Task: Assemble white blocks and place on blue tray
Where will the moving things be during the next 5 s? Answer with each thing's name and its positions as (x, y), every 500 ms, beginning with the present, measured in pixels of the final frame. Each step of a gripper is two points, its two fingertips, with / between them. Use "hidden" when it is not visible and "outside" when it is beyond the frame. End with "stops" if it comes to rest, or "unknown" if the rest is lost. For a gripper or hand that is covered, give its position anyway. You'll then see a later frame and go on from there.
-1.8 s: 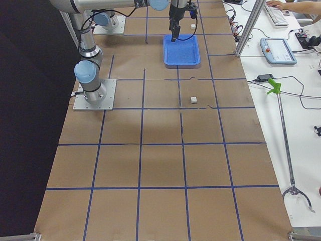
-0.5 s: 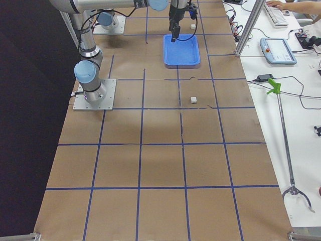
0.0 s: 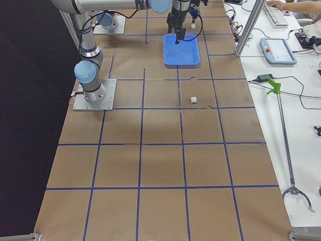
white block: (193, 26) hidden hidden hidden (190, 26) (183, 36) (179, 43) (179, 46) (179, 47) hidden hidden
robot's left gripper: (192, 16)/(193, 22) (193, 23)/(193, 29) (193, 26)/(193, 29) (194, 22)/(193, 25) (190, 27)/(187, 28) (183, 39)/(179, 40) (182, 45)/(178, 45) (182, 48)/(177, 48) (185, 44)/(174, 45) (183, 31)/(171, 31) (176, 13)/(164, 14)
robot's right gripper: (170, 34)/(177, 44) (172, 47)/(185, 55) (183, 73)/(198, 76) (192, 90)/(207, 89) (190, 98)/(204, 96) (187, 100)/(200, 99) (187, 99)/(198, 99) (191, 99)/(196, 99) (194, 94)/(199, 94) (190, 83)/(195, 82) (187, 66)/(192, 66)

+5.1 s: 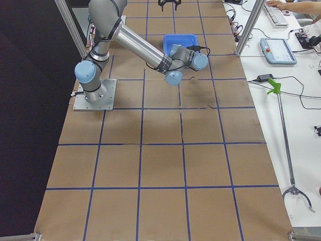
robot's left gripper: (175, 11)/(163, 12) (172, 3)/(161, 6) outside outside stops
robot's right gripper: (186, 64)/(191, 63) (184, 53)/(189, 53) (183, 49)/(188, 49) (180, 51)/(184, 51) (178, 51)/(182, 51) stops

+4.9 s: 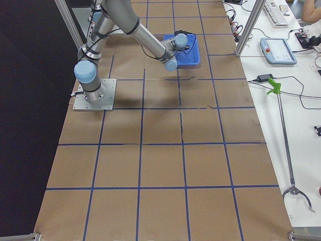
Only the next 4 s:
robot's right gripper: (177, 49)/(181, 49) (177, 49)/(181, 49) (177, 49)/(182, 49) (176, 48)/(184, 49) (178, 47)/(189, 50) (178, 48)/(189, 54) (175, 50)/(181, 60) (172, 39)/(173, 49) (171, 32)/(170, 42)

